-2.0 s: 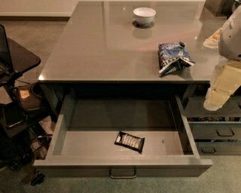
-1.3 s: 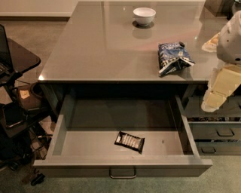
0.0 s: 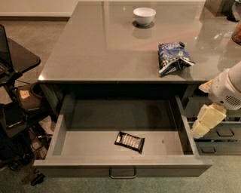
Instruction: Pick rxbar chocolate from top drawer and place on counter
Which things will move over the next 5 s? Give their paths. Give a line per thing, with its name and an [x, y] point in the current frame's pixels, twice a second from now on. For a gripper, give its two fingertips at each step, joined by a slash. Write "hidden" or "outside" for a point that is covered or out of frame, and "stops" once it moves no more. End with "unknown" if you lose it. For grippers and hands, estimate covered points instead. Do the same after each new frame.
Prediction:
robot gripper with yellow fingers: [194, 136]/[200, 87] [169, 149]/[178, 102] [140, 151]/[156, 106] [136, 149]/[154, 105] [125, 151]/[149, 110] [117, 134]/[148, 99] [111, 136]/[143, 103] [110, 133]/[144, 101] [108, 139]/[140, 107] [105, 146]/[136, 115] [104, 148]/[135, 118]

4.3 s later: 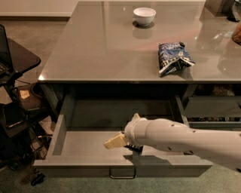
black chocolate rxbar: [130, 142] [130, 142] [130, 142] [130, 141] [130, 139] [130, 139] [130, 139] [130, 139] [133, 139] [135, 137] [134, 133]
robot gripper with yellow fingers: [105, 146]/[136, 114] [105, 147]/[135, 117] [104, 149]/[134, 120] [104, 149]/[134, 122] [107, 146]/[138, 121] [109, 144]/[138, 120] [110, 142]/[138, 120] [112, 141]/[138, 121] [116, 137]/[133, 125] [121, 131]/[128, 126] [122, 123]/[127, 121]

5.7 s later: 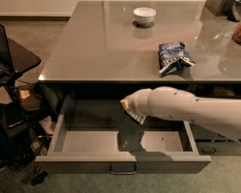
black chocolate rxbar: [134, 114] [136, 105] [136, 101] [140, 101] [156, 98] [151, 79] [127, 58] [118, 55] [109, 51] [105, 49] [111, 50]
robot gripper with yellow fingers: [122, 103]/[126, 101] [123, 92]/[128, 90] [122, 87]/[127, 85] [125, 86]/[130, 85] [139, 82]/[143, 80] [131, 61]/[137, 59] [108, 48]/[114, 46] [101, 45]/[107, 43] [95, 43]/[100, 41] [92, 41]/[97, 39] [99, 42]/[104, 40]

